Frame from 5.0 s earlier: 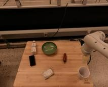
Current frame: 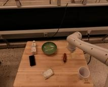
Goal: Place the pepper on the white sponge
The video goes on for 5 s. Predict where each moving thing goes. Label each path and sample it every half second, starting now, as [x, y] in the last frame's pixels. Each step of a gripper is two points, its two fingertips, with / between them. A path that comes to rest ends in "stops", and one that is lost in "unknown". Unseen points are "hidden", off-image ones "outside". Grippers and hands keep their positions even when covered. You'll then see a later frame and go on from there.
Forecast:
robot's right gripper: [72, 59]/[66, 50] [72, 58]/[65, 50] [72, 59]/[64, 51] [72, 59]/[64, 52] [71, 59]/[63, 53] [71, 59]/[63, 53] [71, 60]/[62, 54] [71, 60]/[62, 55] [71, 60]/[61, 55] stops

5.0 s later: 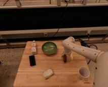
robot's right gripper: [71, 60]/[61, 56] [71, 60]/[61, 56] [71, 60]/[61, 56] [71, 60]/[61, 56] [71, 60]/[61, 56] [71, 59]/[61, 56] [71, 59]/[61, 56] [69, 58]/[62, 56] [69, 58]/[62, 56] [67, 57]/[65, 57] [67, 58]/[63, 58]

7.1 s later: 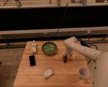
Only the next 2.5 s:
dark red pepper: [65, 58] [67, 59] [67, 59] [67, 60] [63, 62] [60, 64]
robot's right gripper: [72, 60]/[62, 58] [70, 60]/[64, 59] [67, 59]/[67, 59] [67, 60]/[66, 59] [62, 61]/[62, 61] [58, 64]/[58, 64]

